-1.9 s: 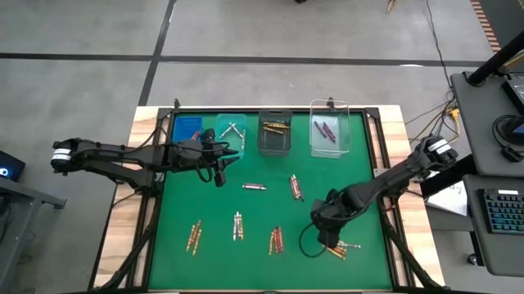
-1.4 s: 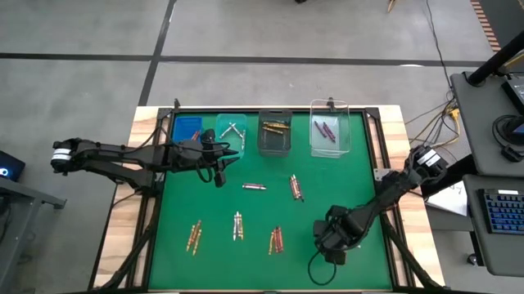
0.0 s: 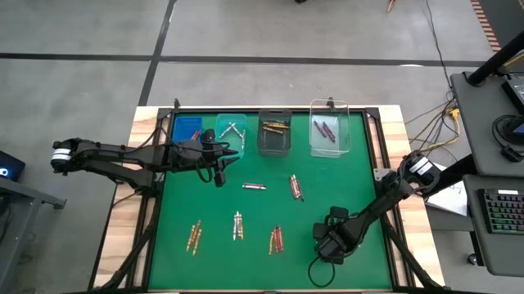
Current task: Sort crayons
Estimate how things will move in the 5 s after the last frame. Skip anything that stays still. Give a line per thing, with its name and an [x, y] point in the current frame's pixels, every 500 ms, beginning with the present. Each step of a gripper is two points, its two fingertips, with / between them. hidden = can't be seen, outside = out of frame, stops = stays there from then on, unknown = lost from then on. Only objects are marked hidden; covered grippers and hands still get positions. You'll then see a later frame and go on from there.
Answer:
robot's left gripper: [238, 153]/[239, 157] [238, 153]/[239, 156] [238, 152]/[239, 155] [232, 147]/[233, 151] [231, 146]/[232, 149] [231, 147]/[232, 150] [231, 147]/[232, 150] [231, 147]/[232, 150] [229, 151]/[230, 154] [228, 176]/[229, 179] [223, 207]/[224, 209]
robot's right gripper: [331, 235]/[331, 235] [312, 221]/[312, 221] [280, 185]/[280, 185] [265, 142]/[265, 142] [274, 125]/[274, 125] [276, 131]/[276, 130] [275, 135]/[275, 135] [275, 137]/[275, 133] [273, 137]/[274, 132] [273, 158]/[273, 153] [280, 186]/[279, 181]

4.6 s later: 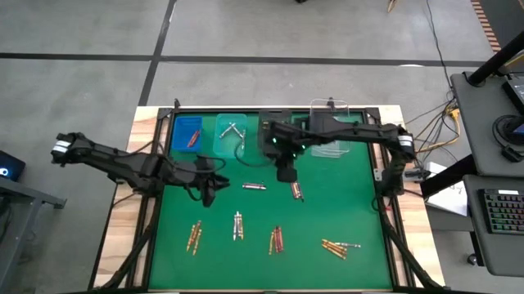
yellow crayon: [191, 238] [191, 238] hidden hidden hidden hidden [206, 220] [214, 191] [229, 158] [243, 144] [249, 135]
robot's left gripper: [229, 182]/[230, 185] [219, 211]/[220, 214] [198, 233]/[200, 235] [188, 231]/[191, 234] [189, 230]/[192, 232] [191, 229]/[192, 230] [205, 221]/[205, 221] [215, 189]/[215, 189] [229, 157]/[229, 157] [244, 145]/[244, 145] [249, 136]/[249, 136]
robot's right gripper: [275, 165]/[275, 160] [281, 189]/[280, 184] [280, 191]/[279, 186] [280, 197]/[280, 192] [282, 205]/[281, 200] [280, 206]/[279, 200] [287, 209]/[286, 203] [274, 207]/[273, 202] [260, 178]/[259, 173] [254, 161]/[254, 156] [257, 140]/[257, 135]

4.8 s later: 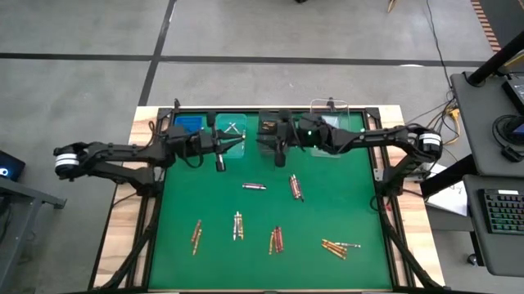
yellow crayon: [243, 136] [259, 134] hidden hidden hidden hidden hidden [269, 140] stops
robot's left gripper: [244, 137]/[244, 137] [259, 134]/[259, 134] [260, 135]/[260, 135] [258, 128]/[258, 133] [238, 111]/[241, 118] [232, 110]/[235, 117] [235, 113]/[238, 119] [235, 120]/[238, 126] [230, 144]/[233, 148] [220, 173]/[223, 177] [199, 210]/[204, 213]
robot's right gripper: [256, 139]/[257, 134] [255, 145]/[255, 139] [255, 140]/[255, 135] [258, 130]/[258, 130] [267, 124]/[267, 124] [276, 127]/[276, 127] [275, 127]/[276, 122] [274, 126]/[276, 121] [274, 150]/[275, 144] [278, 173]/[278, 167] [273, 173]/[273, 167]

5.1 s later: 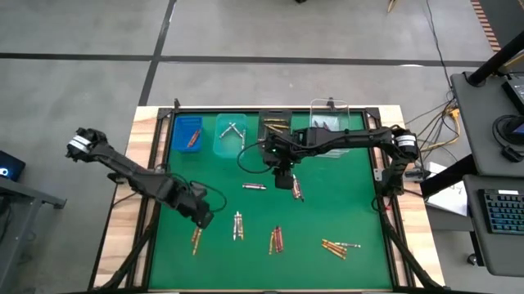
orange crayon: [196, 231] [196, 231] [196, 231] [196, 231] [192, 227] [202, 198] hidden [189, 124] [189, 130] stops
robot's left gripper: [197, 213]/[202, 217] [193, 219]/[198, 223] [196, 219]/[201, 223] [197, 220]/[199, 222] [198, 217]/[198, 217] [211, 185]/[211, 185] [197, 123]/[197, 123] [193, 114]/[193, 114] [193, 123]/[193, 123] [193, 122]/[194, 122] [190, 119]/[193, 121]

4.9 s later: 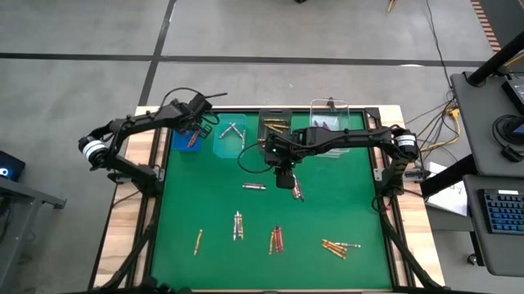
robot's left gripper: [191, 119]/[193, 120] [194, 116]/[199, 120] [212, 117]/[217, 122] [215, 118]/[219, 123] stops
robot's right gripper: [275, 173]/[275, 167] [279, 175]/[280, 169] [281, 188]/[283, 183] [303, 199]/[305, 195] [300, 189]/[302, 187] [298, 186]/[301, 184] [302, 187]/[305, 185] [307, 186]/[307, 186] [292, 156]/[293, 156] [310, 116]/[310, 116] [331, 117]/[332, 116]

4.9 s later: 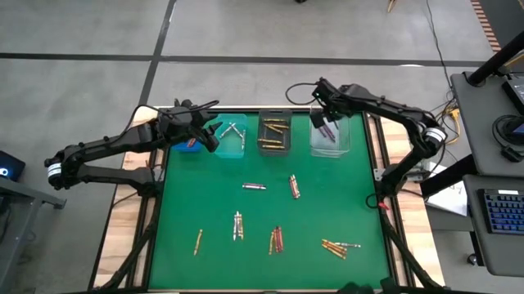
robot's left gripper: [217, 117]/[221, 122] [217, 117]/[221, 122] [217, 117]/[221, 122] [217, 117]/[221, 122] [217, 117]/[221, 123] [224, 138]/[226, 144] [236, 167]/[236, 174] [249, 178]/[249, 184] [251, 185]/[251, 191] stops
robot's right gripper: [331, 115]/[331, 115] [330, 120]/[330, 120] [329, 126]/[330, 126] [328, 128]/[328, 128] [326, 127]/[330, 126] [316, 120]/[320, 118] [306, 139]/[308, 136] [298, 153]/[299, 151] stops

